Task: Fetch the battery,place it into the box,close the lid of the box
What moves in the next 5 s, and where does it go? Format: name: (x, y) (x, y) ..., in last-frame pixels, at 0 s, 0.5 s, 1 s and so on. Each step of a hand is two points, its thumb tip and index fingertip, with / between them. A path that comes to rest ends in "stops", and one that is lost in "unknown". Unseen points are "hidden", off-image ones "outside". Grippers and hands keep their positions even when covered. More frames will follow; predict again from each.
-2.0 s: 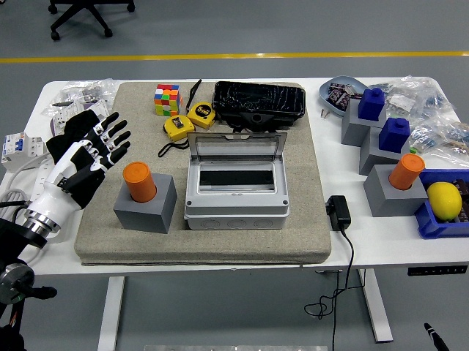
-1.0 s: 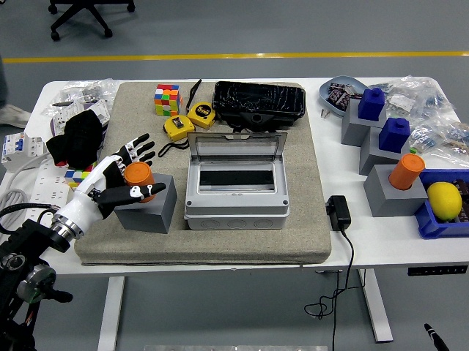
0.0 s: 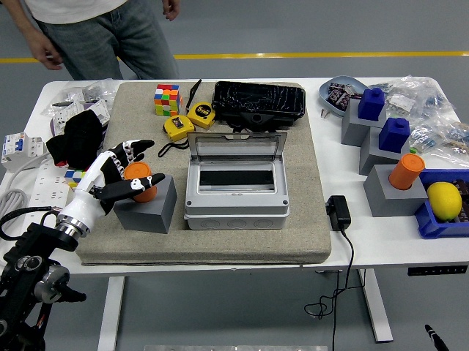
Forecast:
left robot hand: (164, 175)/(152, 143) (165, 172)/(146, 130) (168, 172)/(146, 129) (171, 170)/(147, 126) (174, 178)/(152, 138) (175, 179)/(156, 146) (178, 181)/(162, 152) (179, 181)/(161, 156) (178, 180)/(160, 160) (179, 179)/(155, 164) (178, 178)/(153, 164)
human hand on the left: (60, 61)/(59, 69) (103, 57)/(99, 64) (155, 43)/(154, 49) (160, 56)/(158, 61) (162, 60)/(160, 65) stops
human hand on the right: (165, 13)/(169, 19) (232, 47)/(235, 53) (269, 72)/(272, 77) (283, 72)/(286, 76) stops

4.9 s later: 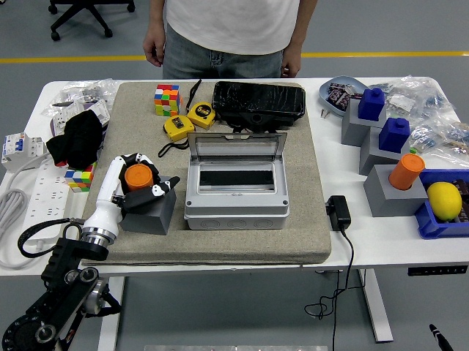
orange cylindrical battery: (141, 184) (138, 184) (134, 181) (131, 168) (148, 155) (197, 165) (235, 186) (246, 185) (249, 182) (240, 176) (238, 176)
left robot hand: (179, 178)/(154, 165) (177, 178)/(150, 162) (174, 173)/(148, 162) (172, 159)/(144, 148) (196, 154)/(166, 136) (249, 178)/(222, 150) (283, 209)/(260, 159) (292, 209)/(272, 161) (291, 204)/(274, 158) (281, 198)/(265, 154) (284, 197)/(262, 155)
human hand on the left: (160, 61)/(159, 67) (161, 62)/(159, 67) (160, 61)/(159, 67) (164, 40)/(163, 46) (164, 31)/(164, 37) (157, 35)/(156, 42) (157, 31)/(158, 37) (157, 31)/(158, 37) (156, 32)/(157, 38) (154, 33)/(156, 39) (153, 34)/(155, 40)
human hand on the right: (283, 72)/(285, 76) (285, 66)/(284, 72) (243, 52)/(243, 67) (224, 131)/(223, 149) (222, 124)/(222, 150) (220, 113)/(222, 150) stops

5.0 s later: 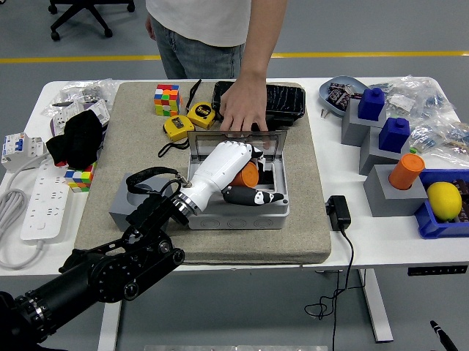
transparent box lid: (237, 145) (237, 145) (237, 145) (237, 142) (237, 142) (237, 142) (237, 142) (237, 142) (237, 142) (237, 146) (237, 155)
left robot hand: (284, 197)/(262, 155) (284, 195)/(261, 155) (283, 196)/(261, 155) (284, 195)/(267, 156) (294, 194)/(278, 156) (310, 171)/(294, 128) (296, 142)/(278, 92) (286, 136)/(266, 87) (278, 152)/(258, 106) (279, 166)/(256, 132) (284, 183)/(260, 145)

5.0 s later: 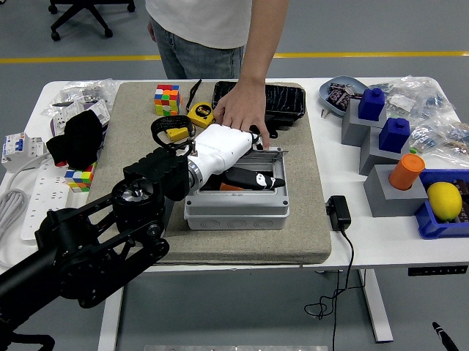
transparent box lid: (237, 155) (236, 174) stops
left robot hand: (284, 183)/(260, 145) (287, 209)/(265, 170) (302, 160)/(288, 132) (197, 85)/(208, 74) (95, 87)/(122, 82) (85, 96)/(112, 90) (101, 104)/(127, 101) (98, 104)/(117, 97) (95, 105)/(122, 102) (96, 106)/(132, 114) (97, 107)/(129, 114)
right robot hand: (434, 323)/(436, 350) (434, 322)/(436, 350) (432, 324)/(434, 350) (430, 328)/(433, 350) (428, 340)/(431, 350) outside outside (424, 348)/(426, 350) (423, 348)/(425, 350) (421, 346)/(423, 350) (419, 345)/(421, 350)
human hand on the right: (218, 122)/(223, 147) (218, 121)/(223, 146) (199, 113)/(211, 121) (45, 50)/(37, 34) outside outside outside outside outside outside outside

